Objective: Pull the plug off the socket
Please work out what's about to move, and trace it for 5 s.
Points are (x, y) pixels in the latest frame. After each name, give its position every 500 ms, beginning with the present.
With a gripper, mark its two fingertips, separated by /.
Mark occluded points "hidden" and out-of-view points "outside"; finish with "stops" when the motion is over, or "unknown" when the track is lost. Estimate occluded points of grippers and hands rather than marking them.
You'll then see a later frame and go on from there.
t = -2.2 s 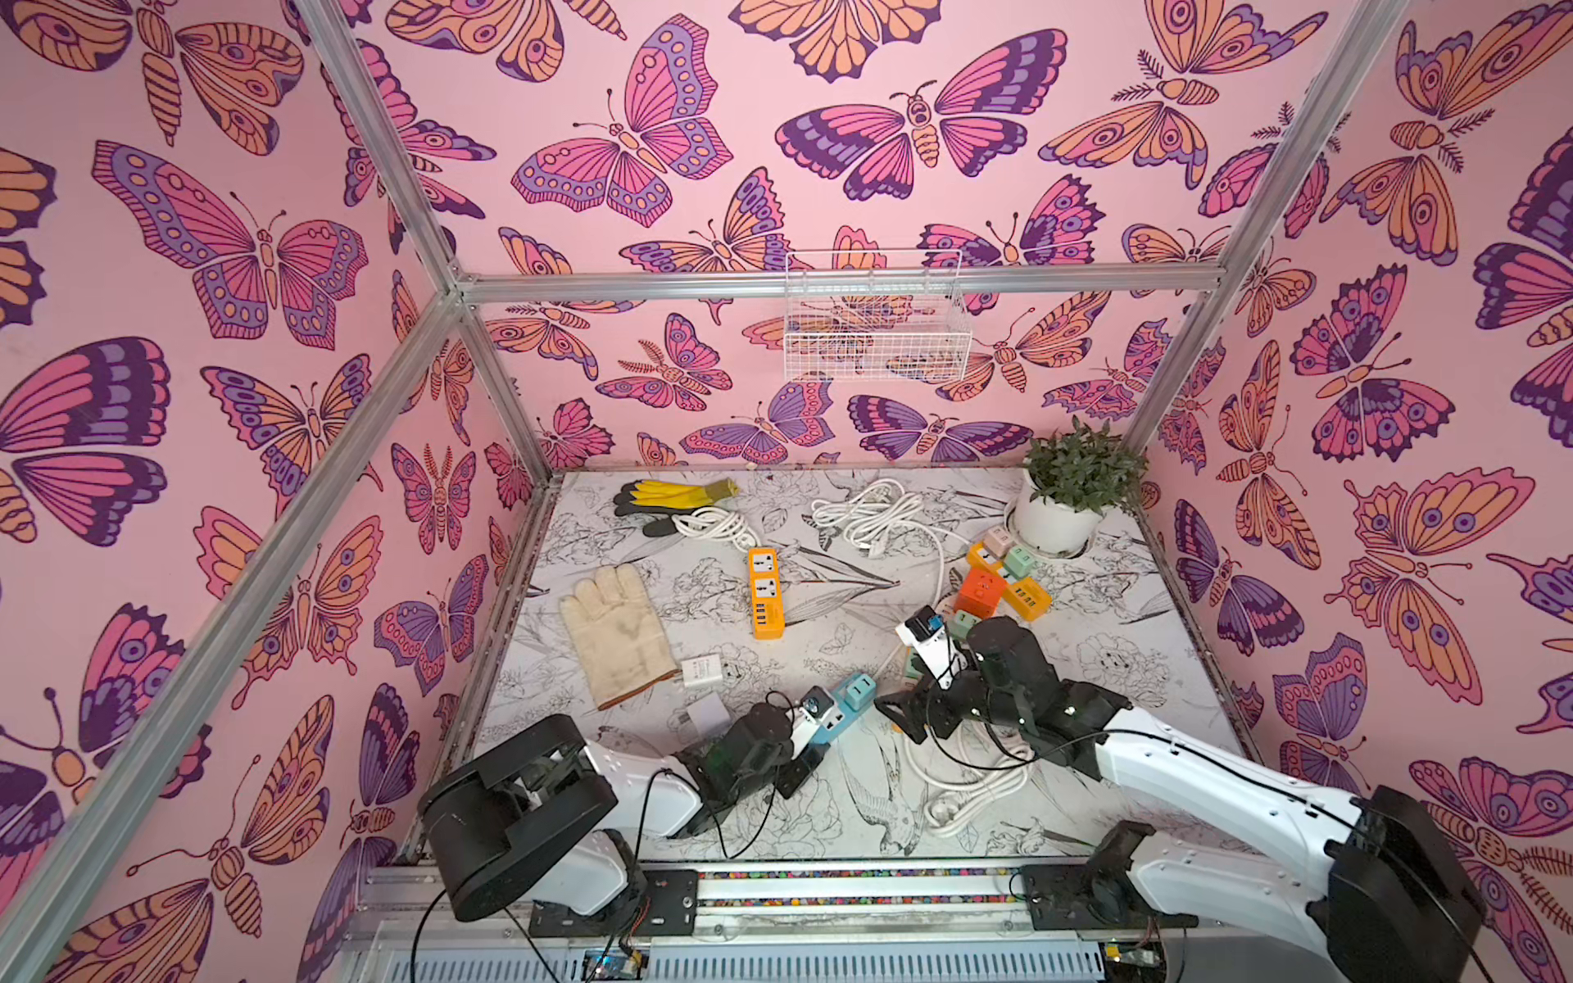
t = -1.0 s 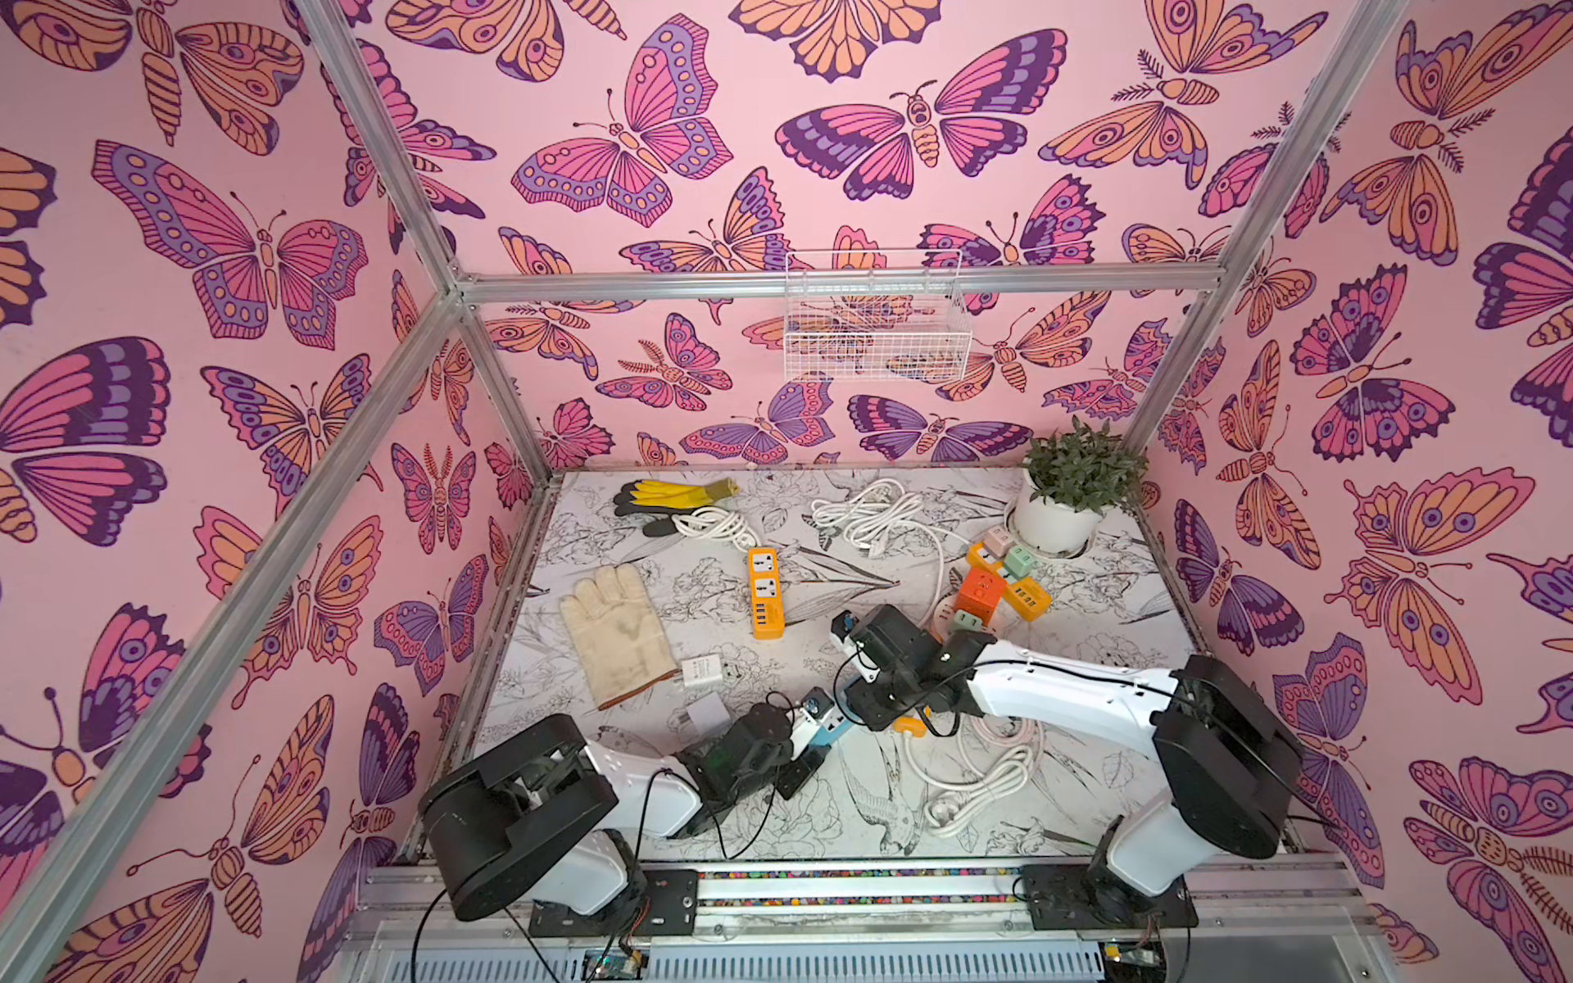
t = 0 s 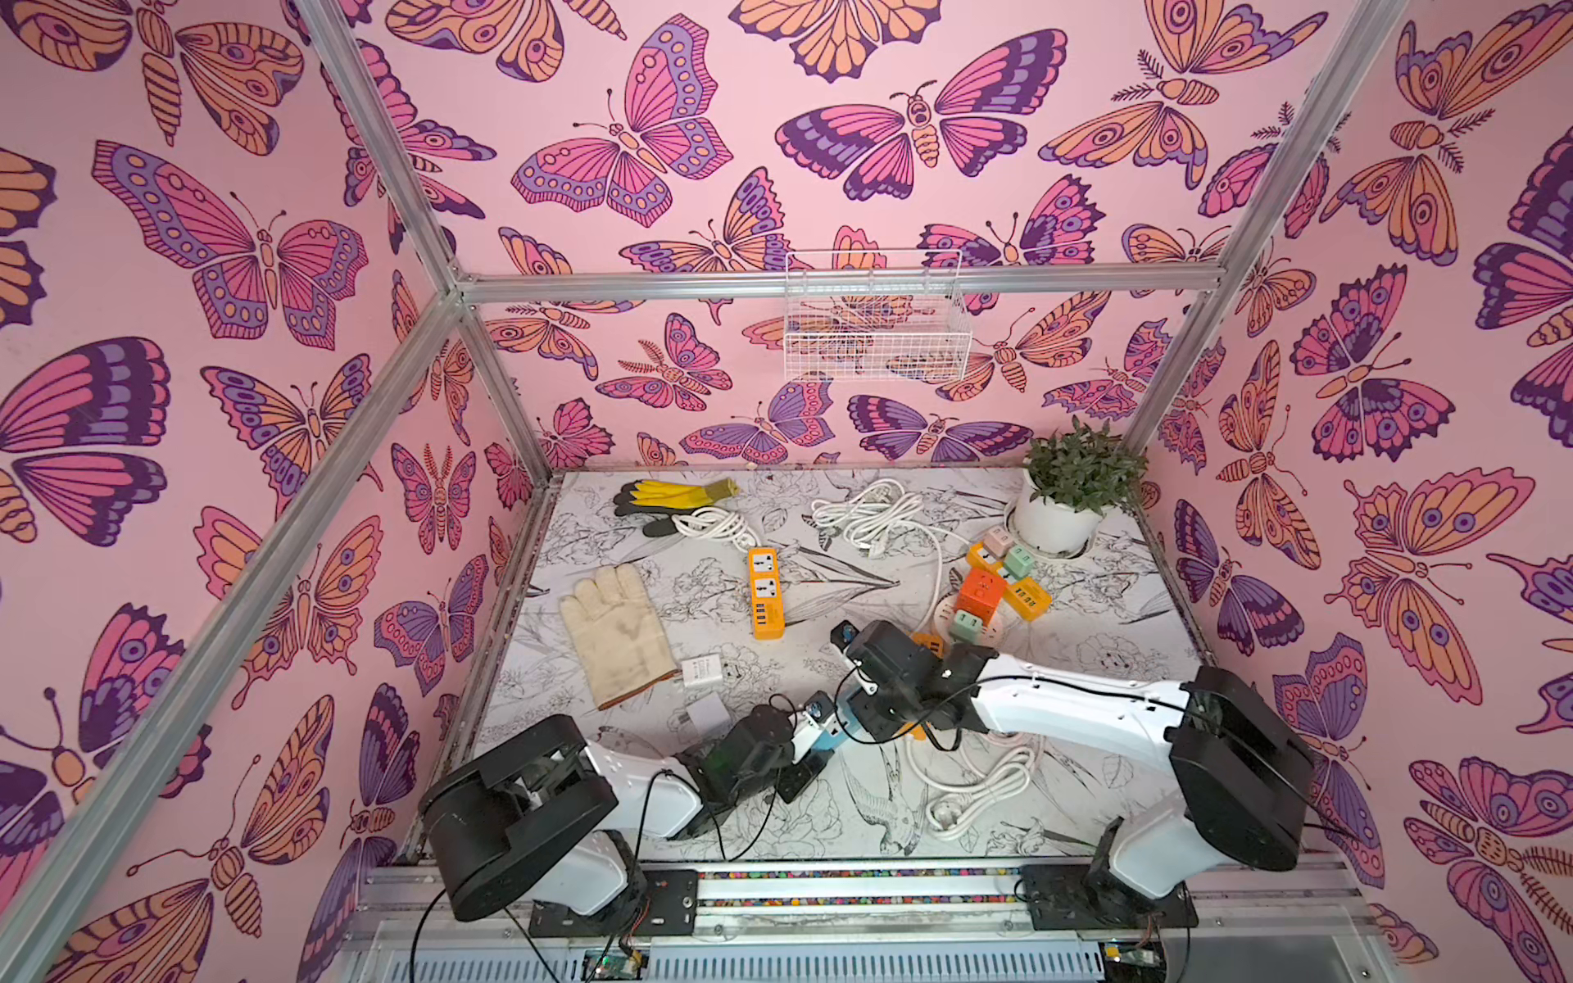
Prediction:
teal plug adapter: (853, 700) (853, 698) (850, 698) (851, 700) (853, 698) hidden (848, 700) hidden (885, 676) (900, 665) (828, 657)
robot's left gripper: (809, 725)/(830, 752) (806, 722)/(828, 748) (803, 721)/(826, 747) (803, 721)/(826, 748) (802, 724)/(824, 750) (806, 724)/(828, 751) (800, 722)/(823, 748) (804, 725)/(826, 752) (802, 724)/(825, 750) (780, 641)/(836, 681) (706, 625)/(756, 634)
robot's right gripper: (854, 712)/(874, 694) (853, 705)/(874, 689) (847, 700)/(869, 684) (845, 703)/(866, 686) (845, 710)/(866, 692) (855, 708)/(875, 692) (844, 700)/(865, 683) (846, 708)/(867, 690) (870, 683)/(892, 666) (905, 663)/(925, 654) (815, 649)/(832, 645)

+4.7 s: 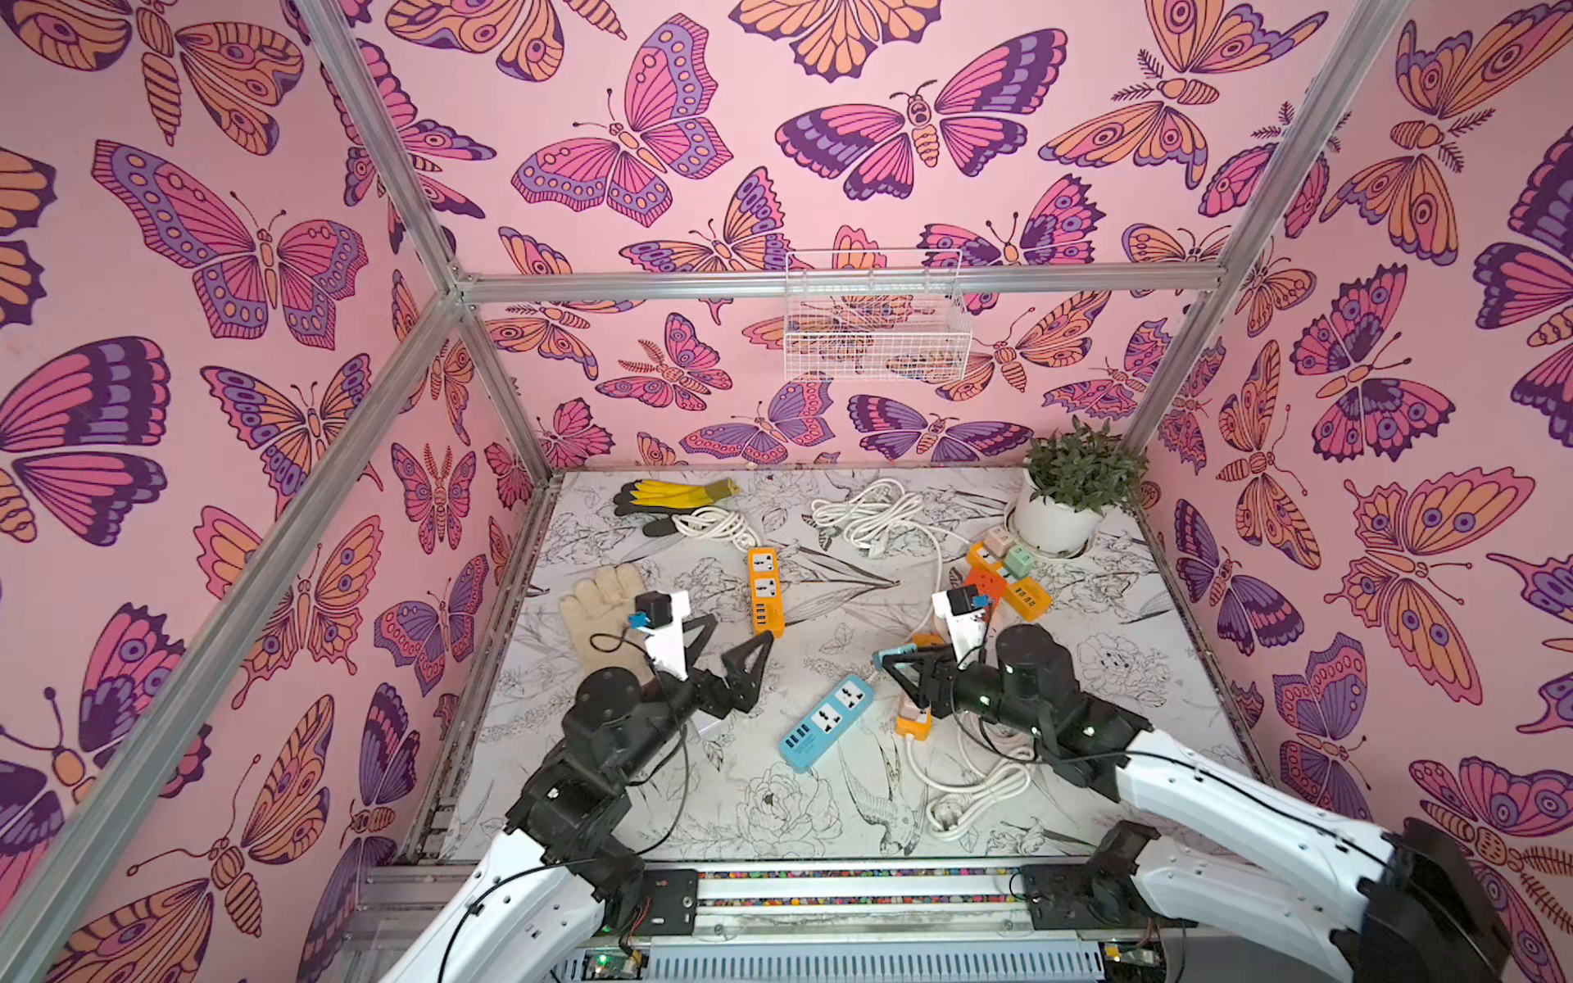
teal plug adapter: (895, 659) (784, 656) hidden hidden (740, 681) hidden hidden hidden hidden hidden (740, 681)
pink plug adapter: (914, 698) (914, 698) (914, 698) hidden hidden (914, 698) (914, 698) (914, 698) (918, 698) (917, 716) (932, 755)
orange power strip: (919, 688) (919, 688) (919, 688) (919, 688) (919, 688) (919, 688) (919, 688) (919, 688) (919, 686) (907, 701) (906, 745)
robot's left gripper: (716, 619)/(771, 635) (703, 632)/(753, 640) (690, 637)/(737, 648) (691, 637)/(737, 648) (726, 634)/(762, 647) (804, 681)/(850, 686) (779, 678)/(829, 679) (766, 673)/(817, 674) (758, 682)/(808, 683) (779, 693)/(826, 704) (787, 717)/(825, 765)
robot's right gripper: (884, 661)/(901, 655) (767, 662)/(786, 657) (735, 685)/(755, 680) (726, 687)/(761, 673) (842, 660)/(881, 635) (941, 672)/(972, 677) (916, 649)/(951, 656) (901, 655)/(932, 660) (905, 659)/(924, 660) (889, 686)/(904, 678) (881, 751)/(888, 734)

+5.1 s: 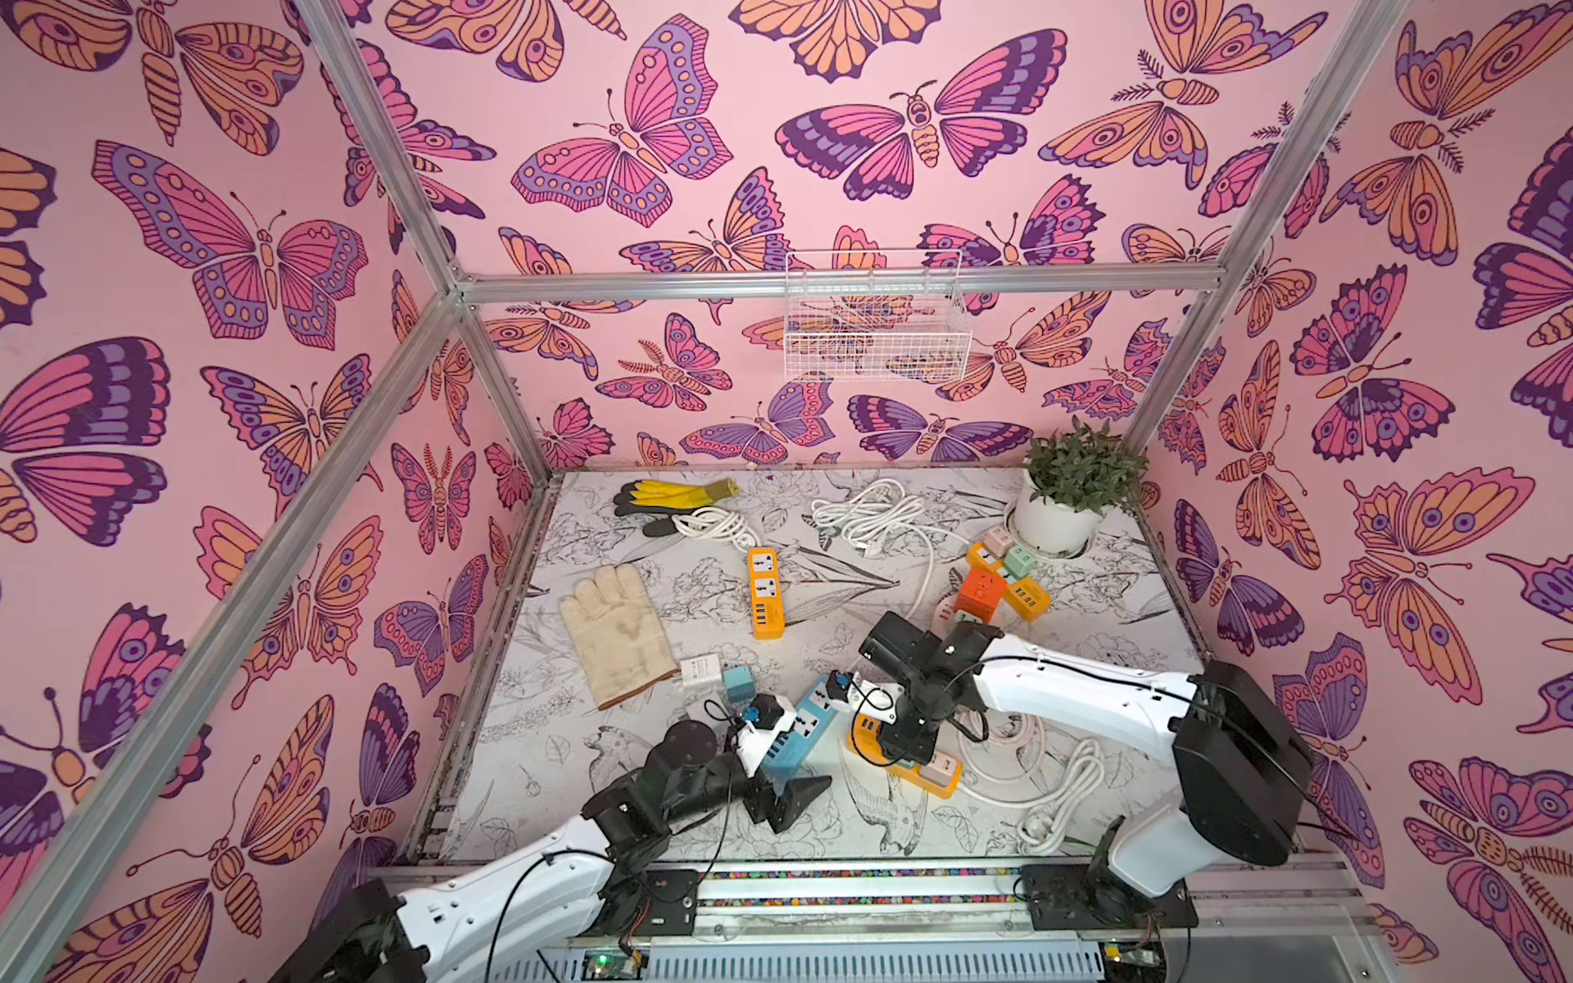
green plug adapter: hidden hidden (904, 750) (904, 750) (904, 747) (901, 754) (898, 753) (897, 750) (887, 742) (883, 739) (875, 734)
pink plug adapter: (936, 764) hidden (934, 767) (934, 767) (934, 764) hidden hidden hidden hidden (915, 739) (909, 735)
orange power strip: (907, 754) (907, 757) (907, 757) (907, 757) (904, 754) (902, 762) (900, 762) (900, 760) (887, 750) (883, 744) (877, 739)
robot's left gripper: (793, 725)/(829, 780) (814, 735)/(839, 805) (852, 711)/(865, 777) (882, 708)/(881, 766) (879, 717)/(876, 760) (864, 735)/(864, 772) (861, 733)/(861, 770) (860, 732)/(860, 769) (847, 726)/(849, 763) (844, 721)/(847, 759) (834, 718)/(838, 755)
robot's right gripper: (887, 757)/(892, 739) (909, 782)/(918, 738) (907, 743)/(931, 693) (910, 748)/(935, 697) (912, 749)/(936, 699) (898, 771)/(909, 715) (892, 768)/(899, 727) (887, 761)/(892, 729) (891, 748)/(903, 712) (895, 758)/(896, 706) (882, 762)/(878, 720)

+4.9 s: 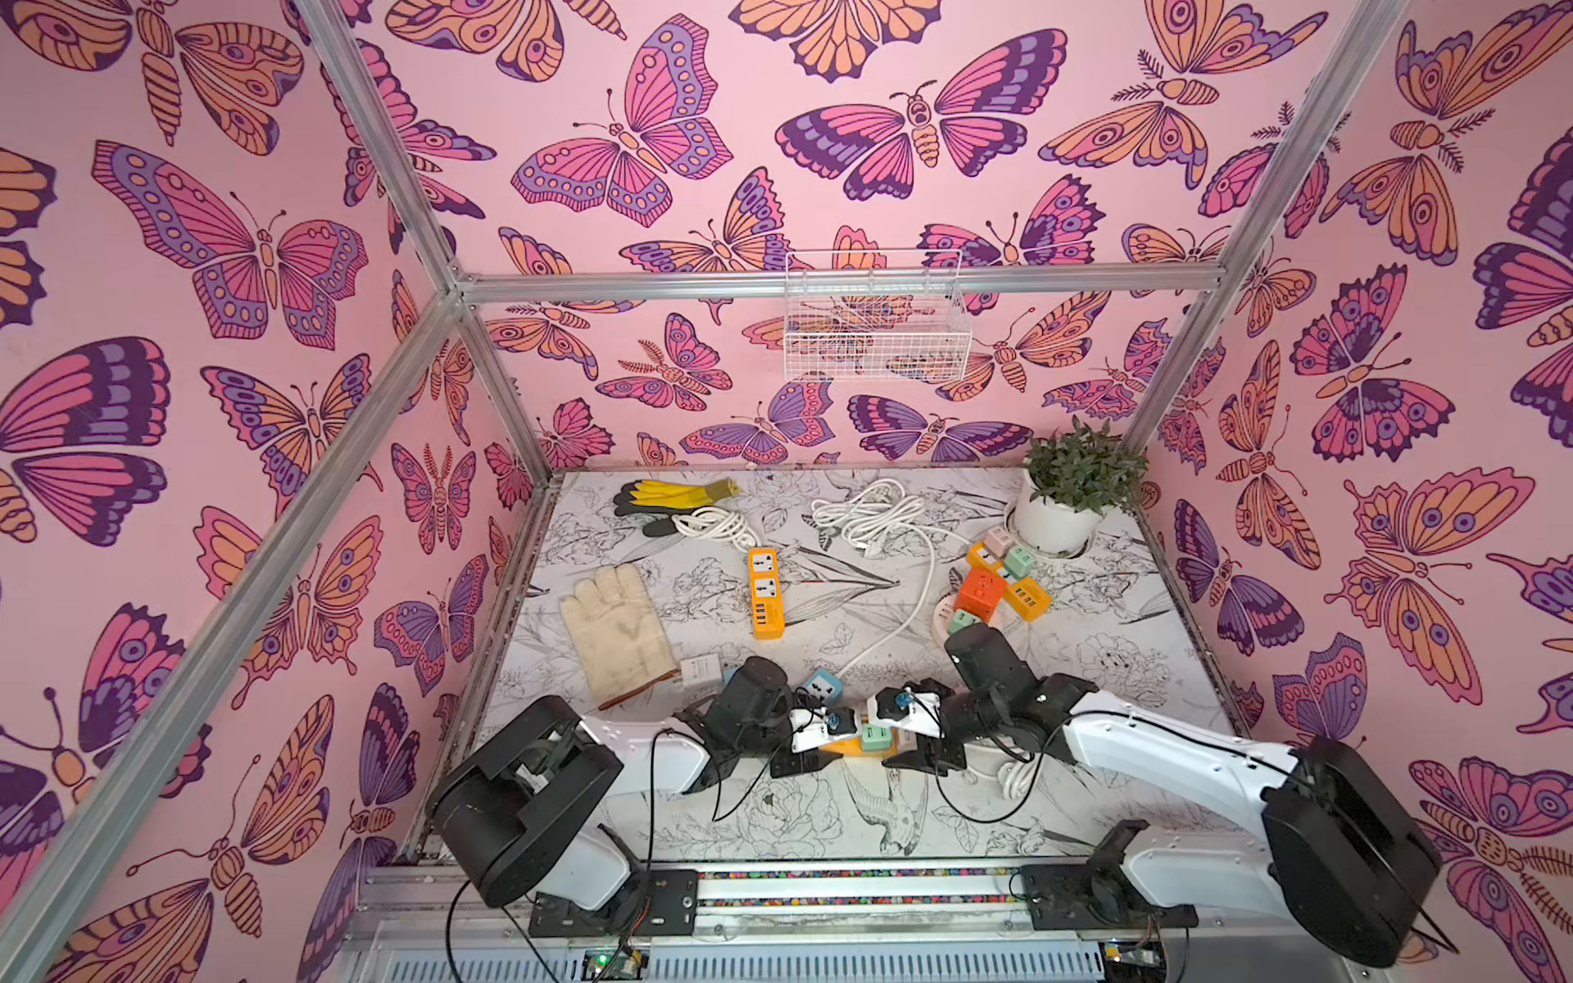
green plug adapter: (875, 735) (873, 729) (873, 727) (874, 726) (880, 727) (876, 740) (873, 739) (903, 703) (897, 671) (820, 639) (755, 621)
robot's left gripper: (834, 718)/(838, 755) (834, 718)/(838, 755) (835, 718)/(839, 755) (836, 720)/(840, 757) (841, 716)/(845, 753) (836, 713)/(841, 750) (836, 718)/(841, 755) (836, 709)/(846, 767) (745, 597)/(800, 631) (713, 612)/(765, 621) (703, 619)/(755, 627)
robot's right gripper: (884, 764)/(880, 719) (873, 746)/(869, 715) (871, 743)/(868, 723) (869, 749)/(867, 729) (878, 743)/(877, 724) (873, 731)/(874, 712) (865, 752)/(865, 731) (907, 712)/(913, 693) (906, 676)/(913, 662) (815, 628)/(822, 621) (734, 616)/(745, 615)

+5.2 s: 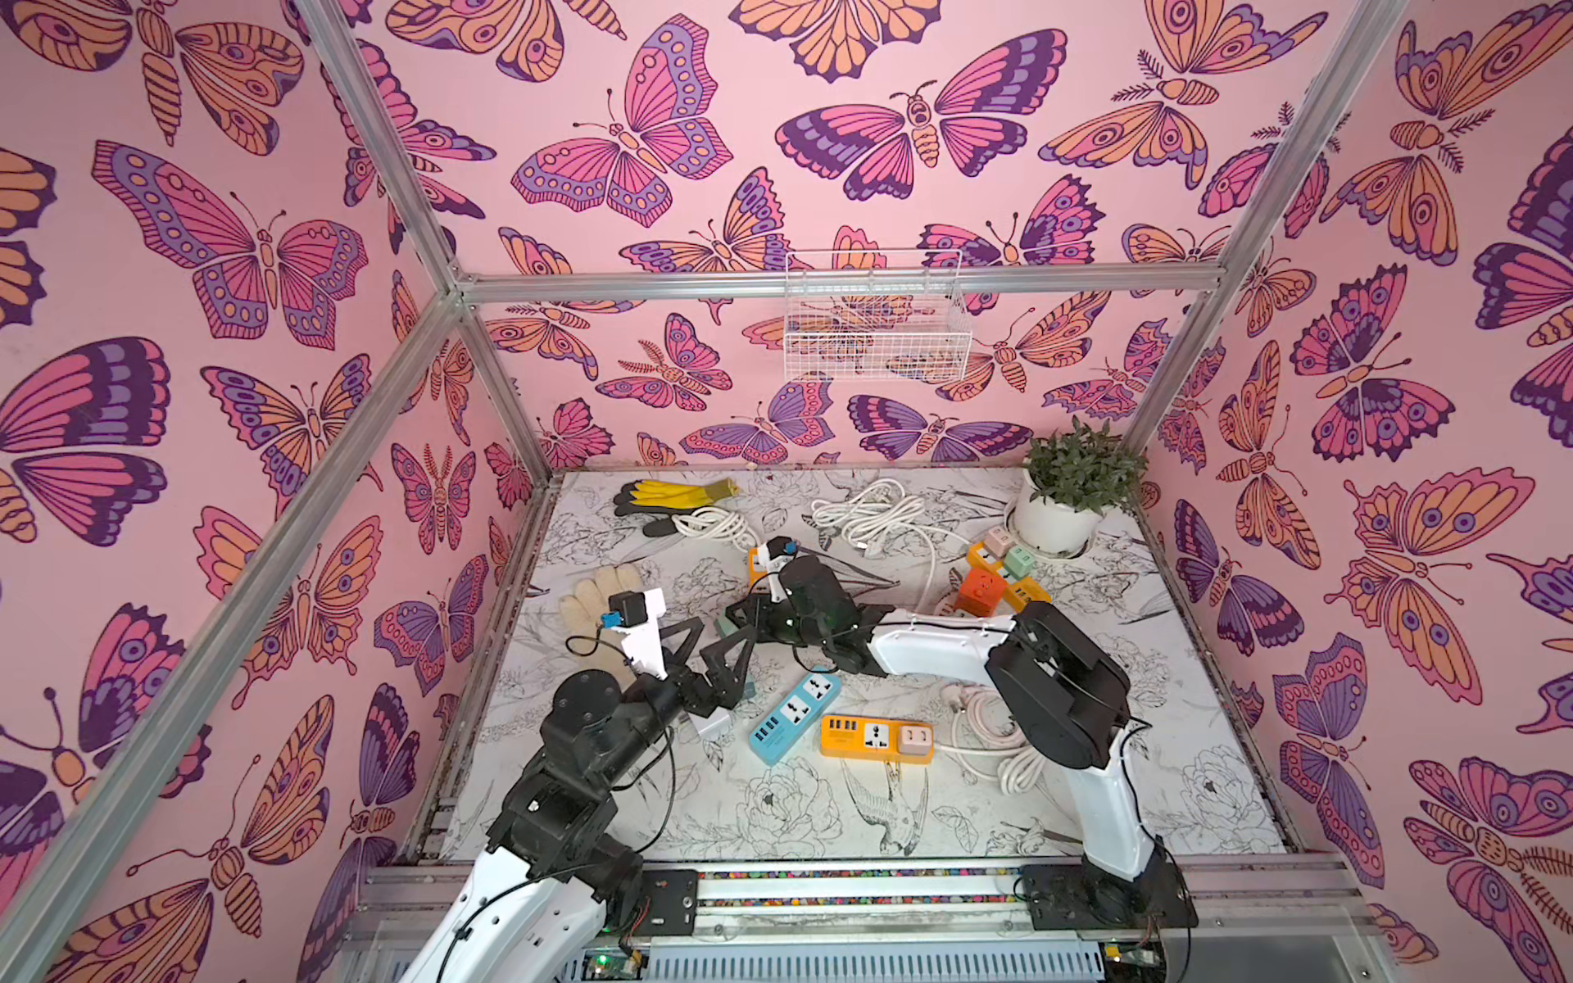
robot's left gripper: (701, 621)/(753, 628) (698, 623)/(750, 630) (709, 624)/(758, 633) (791, 642)/(825, 674) (864, 714)/(879, 791) (858, 719)/(863, 788) (858, 720)/(861, 769) (860, 725)/(861, 763) stops
robot's right gripper: (726, 611)/(739, 611) (722, 617)/(735, 617) (725, 631)/(757, 626) (877, 656)/(918, 627) (914, 722)/(949, 665) (909, 766)/(923, 696) (911, 767)/(924, 700) (908, 775)/(914, 715) (906, 757)/(908, 725) stops

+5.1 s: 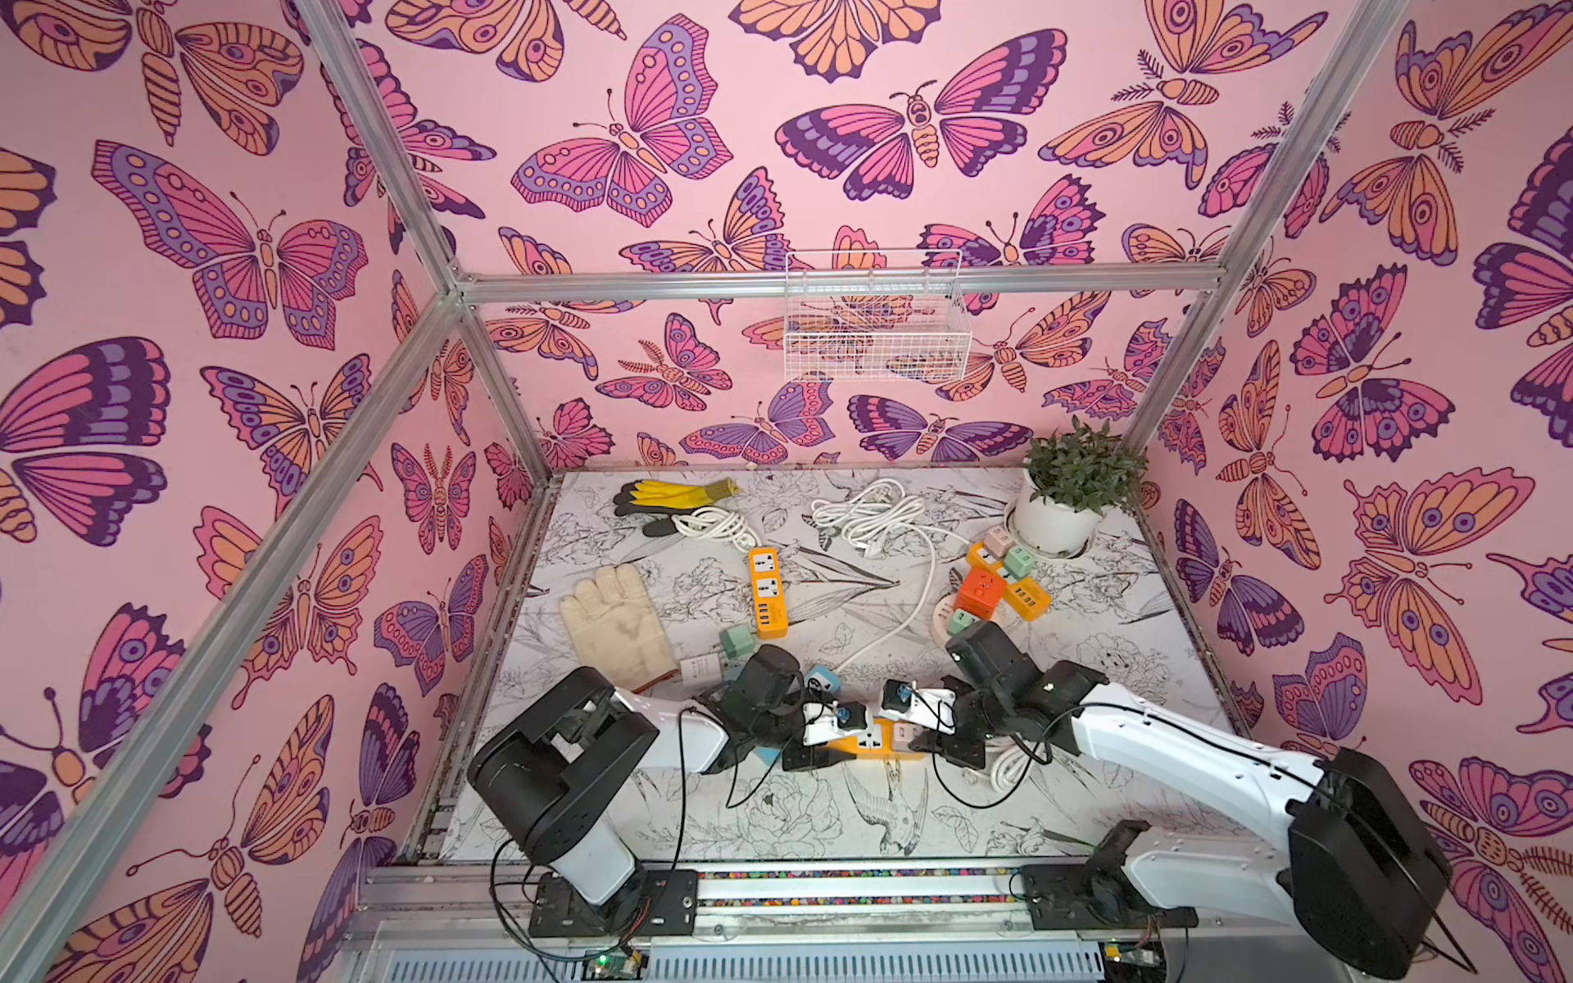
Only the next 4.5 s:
pink plug adapter: (904, 732) (904, 742) (904, 731) (900, 732) (901, 736) (919, 718) (931, 686) (894, 654) (844, 646) (795, 646)
robot's left gripper: (851, 720)/(853, 757) (851, 726)/(851, 764) (849, 724)/(850, 761) (853, 718)/(853, 755) (846, 722)/(848, 758) (848, 719)/(849, 756) (848, 686)/(864, 741) (759, 605)/(794, 613) (745, 610)/(778, 612) (741, 611)/(775, 612)
robot's right gripper: (912, 747)/(913, 728) (910, 759)/(910, 738) (905, 756)/(905, 735) (915, 747)/(918, 727) (892, 746)/(894, 726) (919, 733)/(927, 714) (935, 693)/(945, 679) (902, 664)/(912, 659) (815, 626)/(825, 627) (774, 645)/(785, 646)

